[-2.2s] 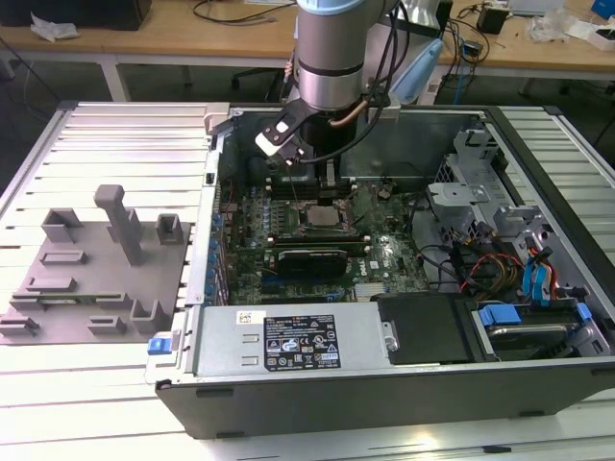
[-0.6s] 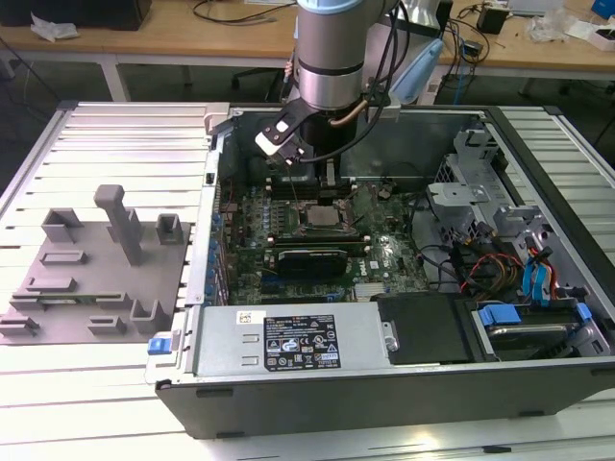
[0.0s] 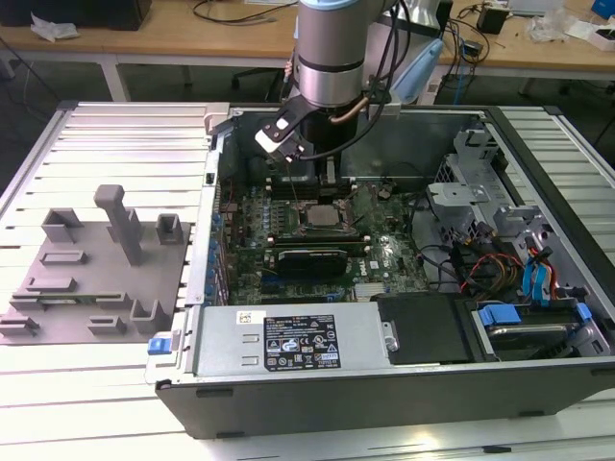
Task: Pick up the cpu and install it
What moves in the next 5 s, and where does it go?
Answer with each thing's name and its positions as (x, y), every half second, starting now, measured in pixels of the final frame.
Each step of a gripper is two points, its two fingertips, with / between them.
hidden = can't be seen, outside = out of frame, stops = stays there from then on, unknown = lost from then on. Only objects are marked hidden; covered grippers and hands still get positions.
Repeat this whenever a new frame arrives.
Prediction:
gripper: (324, 203)/(324, 202) (325, 200)/(325, 200) (325, 196)/(325, 196) (326, 187)/(326, 187) (327, 181)/(327, 180) (331, 181)/(331, 180) (343, 180)/(343, 180) (352, 180)/(352, 180) (362, 180)/(362, 180) (373, 181)/(373, 181) (379, 185)/(379, 185)

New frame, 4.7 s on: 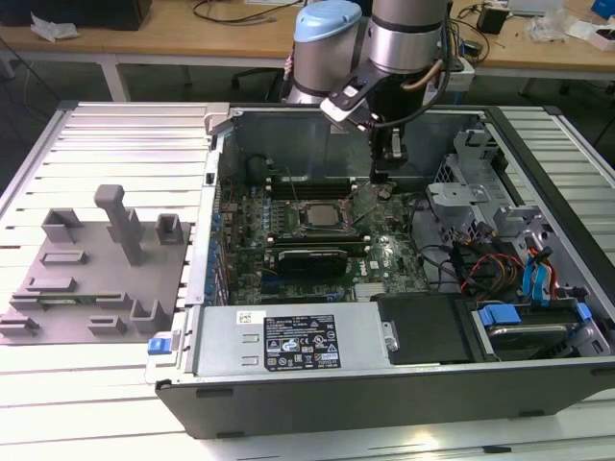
gripper: (377, 183)/(377, 182) (382, 187)/(382, 186) (389, 190)/(389, 190) (390, 197)/(390, 197) (388, 201)/(388, 201) (387, 199)/(387, 198) (385, 199)/(385, 198) (385, 199)/(385, 198) (383, 199)/(382, 198) (378, 199)/(378, 198) (373, 199)/(372, 198)

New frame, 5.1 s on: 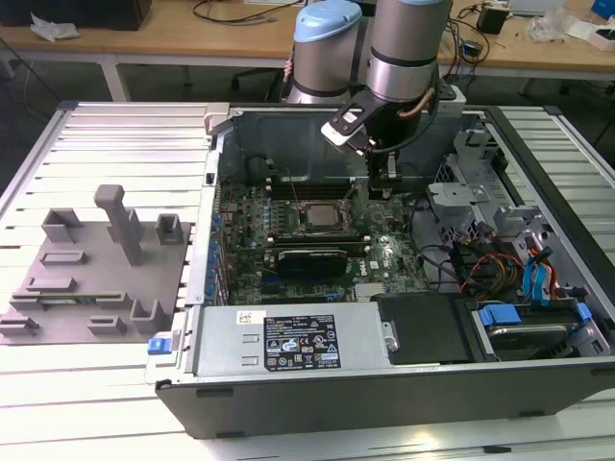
metal CPU socket cover: (358, 202) (354, 201) (348, 202) (341, 206) (333, 210) (326, 214) stops
gripper: (372, 199)/(371, 198) (365, 198)/(365, 198) (358, 197)/(358, 197) (353, 197)/(353, 196) (351, 197)/(351, 196) (345, 197)/(345, 197) (342, 199)/(342, 199) (337, 202)/(337, 202) (330, 204)/(330, 204) stops

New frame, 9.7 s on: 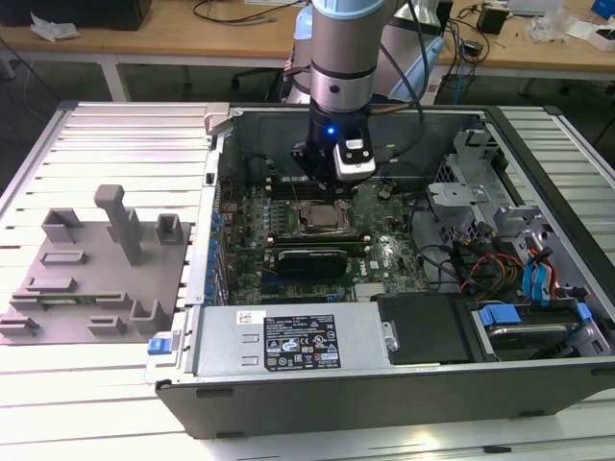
gripper: (331, 202)/(330, 201) (330, 202)/(330, 202) (330, 205)/(330, 205) (330, 205)/(330, 205) (330, 207)/(330, 207) (330, 207)/(330, 207) (329, 206)/(329, 206) (329, 206)/(329, 206) (327, 207)/(327, 207) (321, 208)/(321, 208) (317, 211)/(317, 211)

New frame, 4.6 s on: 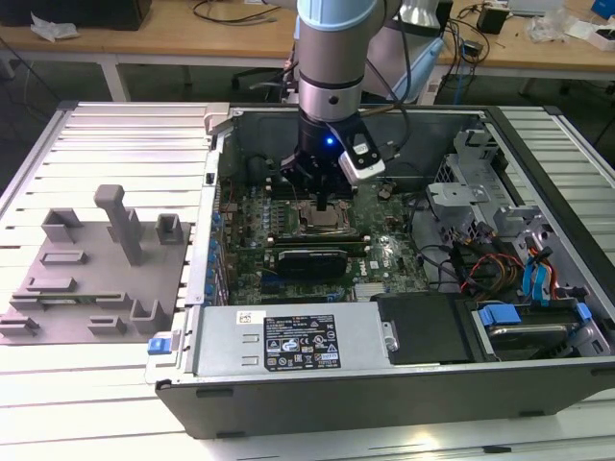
gripper: (321, 209)/(320, 209) (316, 211)/(315, 211) (312, 212)/(312, 212) (310, 213)/(309, 213) (308, 216)/(307, 216) stops

